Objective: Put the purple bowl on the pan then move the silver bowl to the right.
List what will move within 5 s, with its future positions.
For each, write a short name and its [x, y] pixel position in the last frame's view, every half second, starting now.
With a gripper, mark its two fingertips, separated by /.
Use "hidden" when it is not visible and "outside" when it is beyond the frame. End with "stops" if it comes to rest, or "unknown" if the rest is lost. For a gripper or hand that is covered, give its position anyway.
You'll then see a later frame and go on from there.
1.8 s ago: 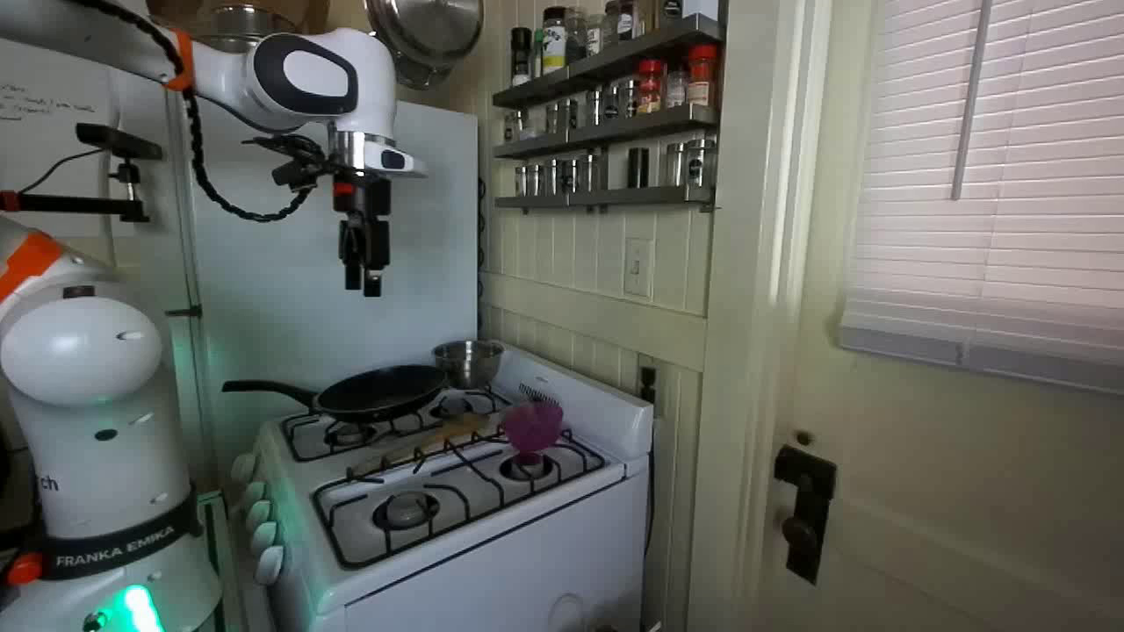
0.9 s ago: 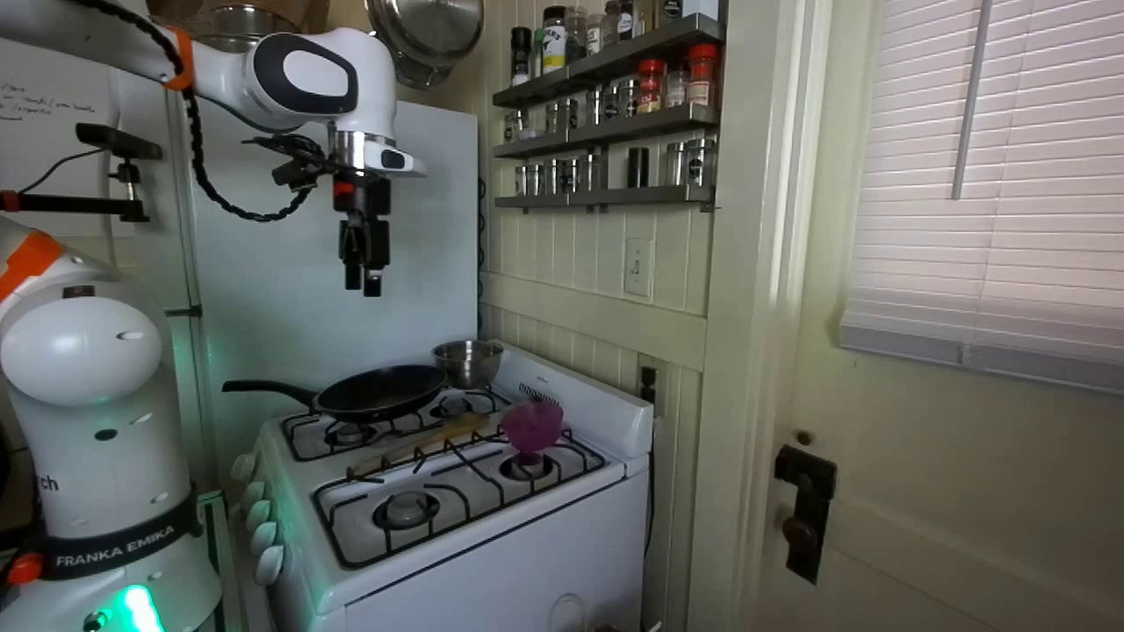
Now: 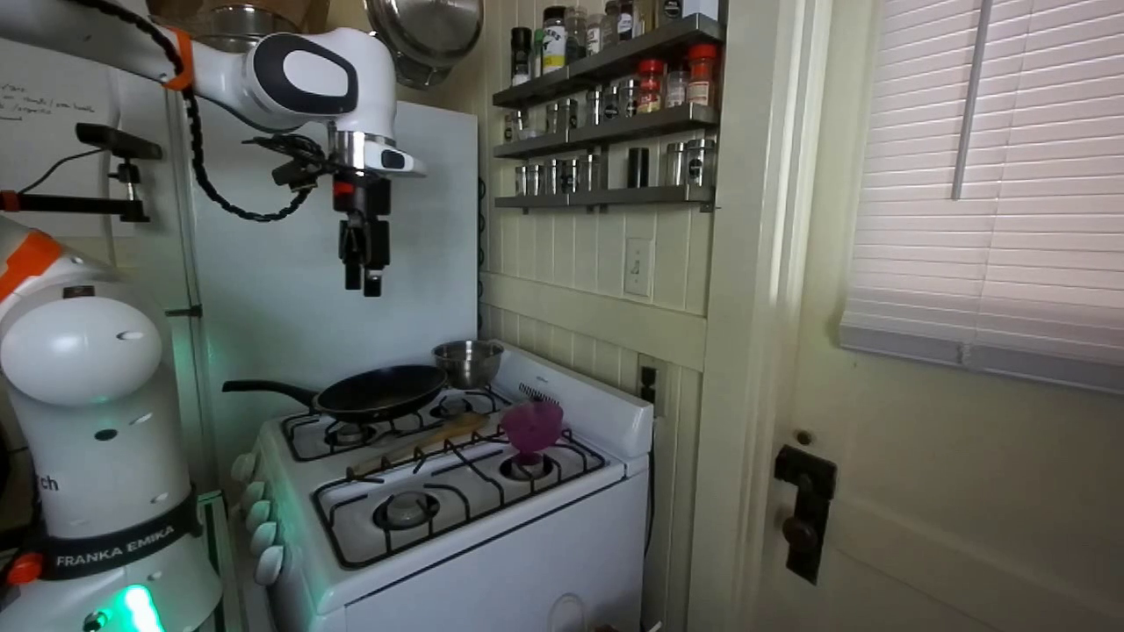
gripper: [375, 298]/[357, 292] [388, 301]/[368, 297] [438, 313]/[411, 308] [452, 320]/[423, 314] [451, 315]/[433, 314] [483, 336]/[461, 333] [496, 370]/[470, 365] [507, 383]/[479, 376] [517, 388]/[488, 381] [533, 395]/[502, 389] [534, 414]/[504, 407]

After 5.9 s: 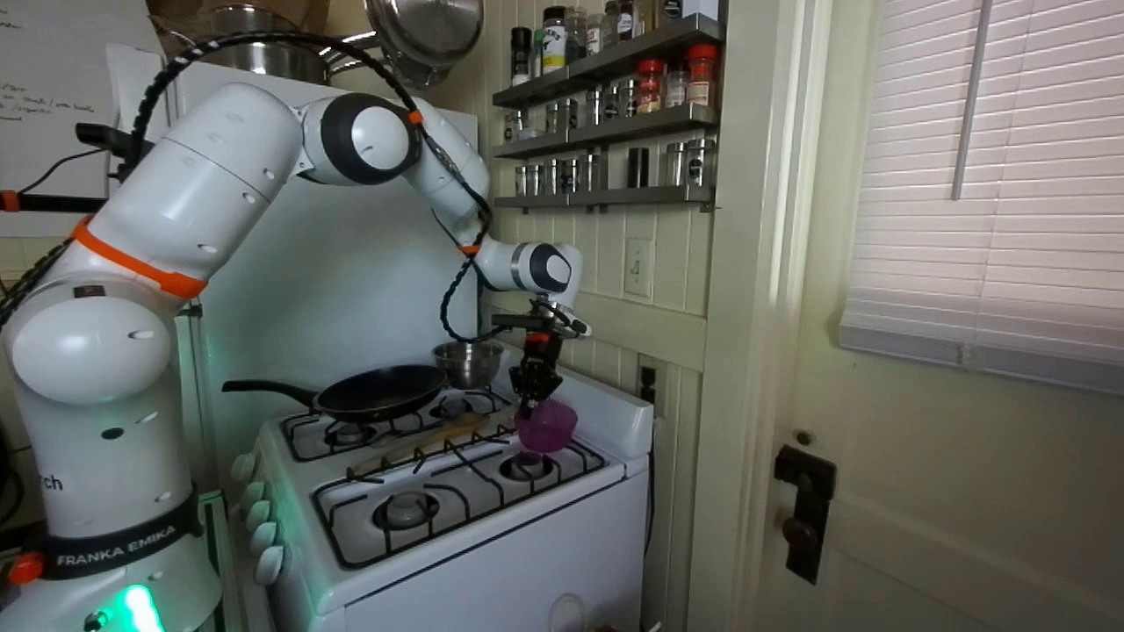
purple bowl: [546, 427] [510, 400] [474, 374] [426, 364] [418, 355] [436, 358] [439, 359] [438, 359] [424, 351] stops
gripper: [526, 419]/[525, 418] [506, 402]/[504, 402] [453, 374]/[451, 374] [403, 363]/[401, 364] [397, 355]/[395, 355] [417, 357]/[415, 358] [421, 359]/[419, 359] [419, 357]/[417, 358] [403, 355]/[401, 356] [394, 356]/[392, 356] [393, 354]/[391, 354]

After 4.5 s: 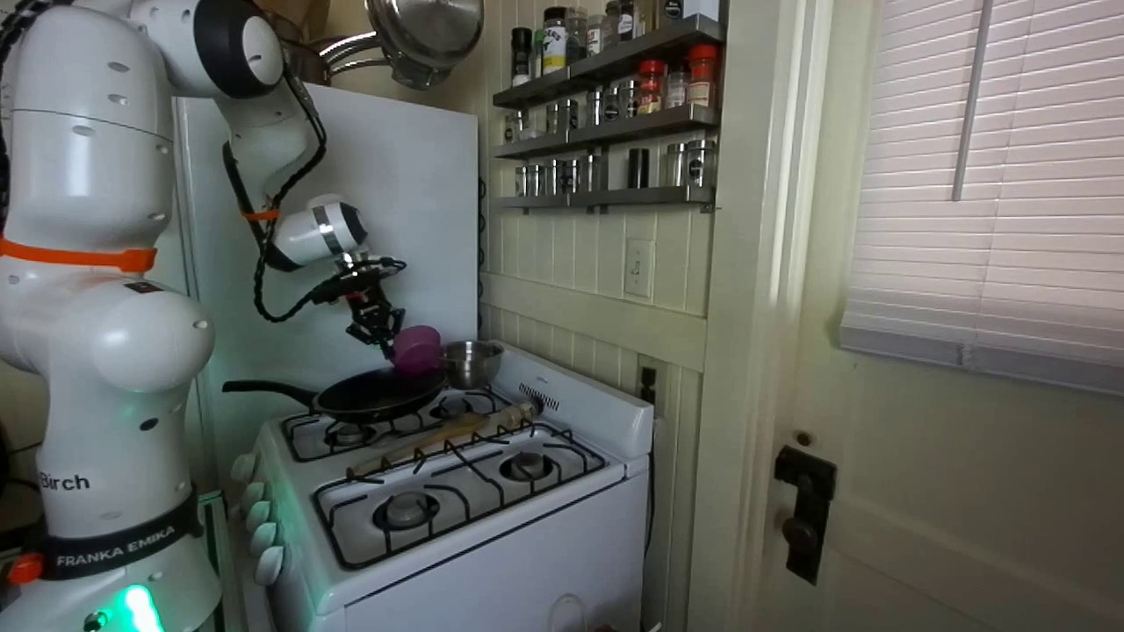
purple bowl: [416, 351] [416, 354] [415, 365] [415, 369] [411, 376] [391, 382] [376, 383] [363, 390] stops
gripper: [395, 355]/[393, 356] [392, 354]/[390, 354] [393, 358]/[391, 358] [391, 363]/[389, 363] [389, 368]/[387, 368] [373, 373]/[370, 372] [381, 375]/[354, 368] [388, 375]/[348, 364] [391, 369]/[352, 362] [392, 354]/[358, 352] [389, 344]/[364, 345]

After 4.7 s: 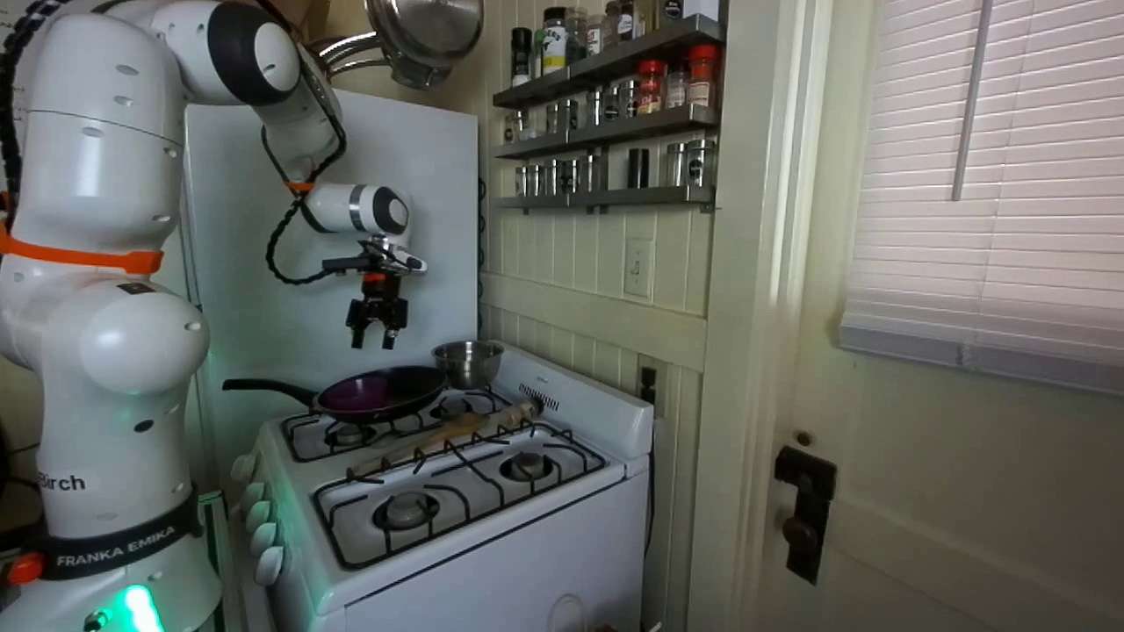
gripper: [389, 348]/[360, 348] [391, 344]/[368, 344] [444, 338]/[429, 332] [486, 330]/[465, 324] [491, 334]/[466, 327] [520, 341]/[493, 336] [525, 346]/[496, 343] [515, 352]/[486, 351] [515, 359]/[484, 357] [510, 368]/[483, 366] [495, 374]/[487, 373]

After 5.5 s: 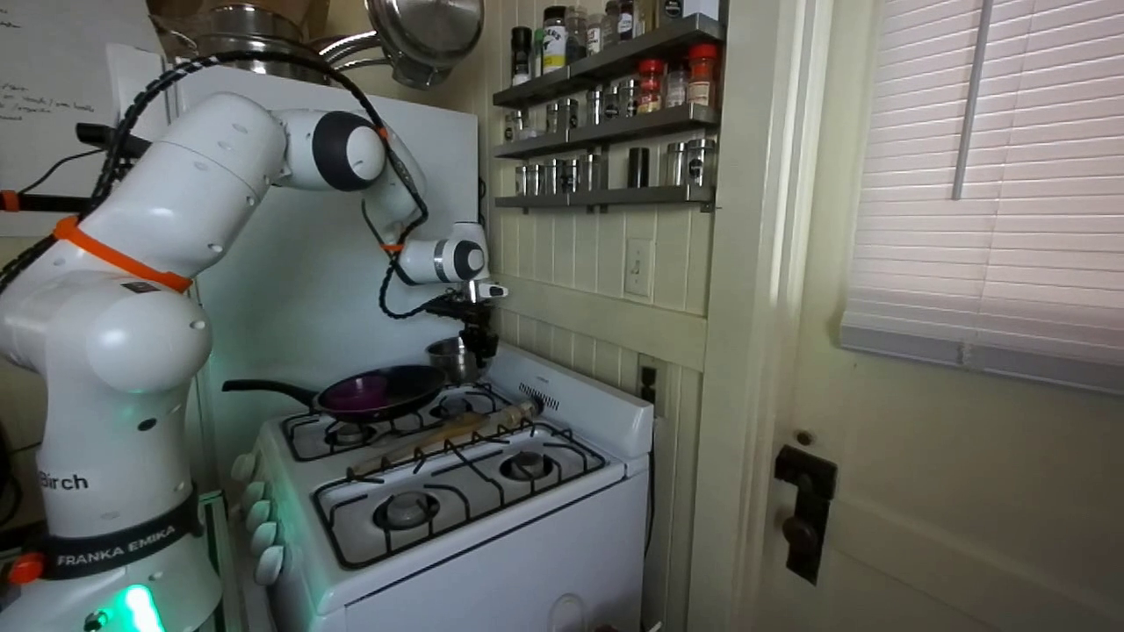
gripper: [484, 369]/[482, 368] [477, 371]/[476, 370] [479, 369]/[479, 368] [462, 361]/[463, 361] [443, 371]/[444, 369] [454, 368]/[456, 366] [445, 380]/[447, 377] [443, 382]/[445, 380] [450, 370]/[453, 367] [435, 387]/[438, 386] [426, 373]/[430, 371]

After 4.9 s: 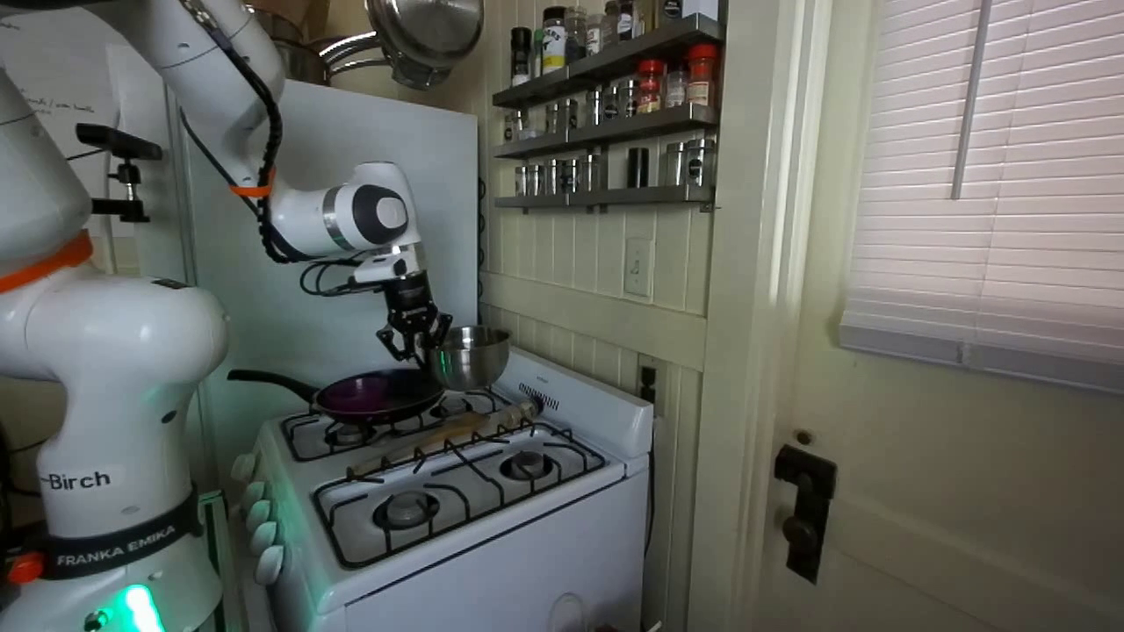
silver bowl: [469, 358] [485, 365] [494, 377] [501, 391] [509, 402] [524, 404] [536, 406] [539, 407] [547, 399] [553, 387] [550, 383]
gripper: [426, 373]/[430, 372] [443, 379]/[447, 378] [434, 399]/[438, 398] [428, 410]/[432, 410] [462, 406]/[466, 405] [486, 398]/[490, 397] [490, 412]/[494, 412] [497, 415]/[500, 414] [506, 409]/[509, 408] [518, 395]/[521, 394] [513, 399]/[516, 399]

